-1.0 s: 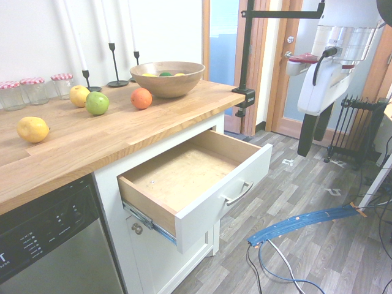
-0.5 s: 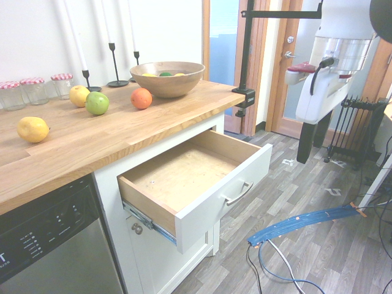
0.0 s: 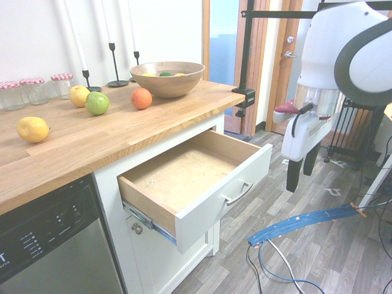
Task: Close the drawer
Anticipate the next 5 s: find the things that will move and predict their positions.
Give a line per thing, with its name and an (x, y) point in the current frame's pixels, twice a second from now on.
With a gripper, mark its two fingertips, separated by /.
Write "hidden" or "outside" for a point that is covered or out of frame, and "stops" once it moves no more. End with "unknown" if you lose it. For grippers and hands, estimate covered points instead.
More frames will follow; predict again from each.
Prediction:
white wooden drawer with metal handle: (195, 183) (195, 183) (195, 183) (195, 183) (195, 183) (195, 183) (193, 181) (183, 176) (175, 171) (168, 167) (167, 165)
white robot gripper with black fingers: (291, 191)/(307, 175) (277, 221)/(293, 203) (262, 224)/(277, 207) (253, 219)/(267, 205) (253, 215)/(262, 207) (251, 212)/(257, 207) (245, 207)/(249, 205) (224, 198)/(227, 197) (200, 184)/(203, 183) (186, 177)/(189, 175) (181, 175)/(184, 174)

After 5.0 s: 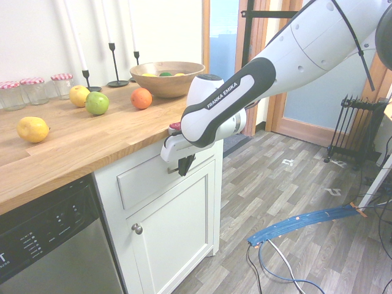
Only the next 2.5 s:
white robot gripper with black fingers: (181, 175)/(184, 174) (191, 186)/(194, 185) (219, 173)/(222, 171) (257, 157)/(260, 155) (292, 155)/(295, 153) (304, 161)/(307, 159)

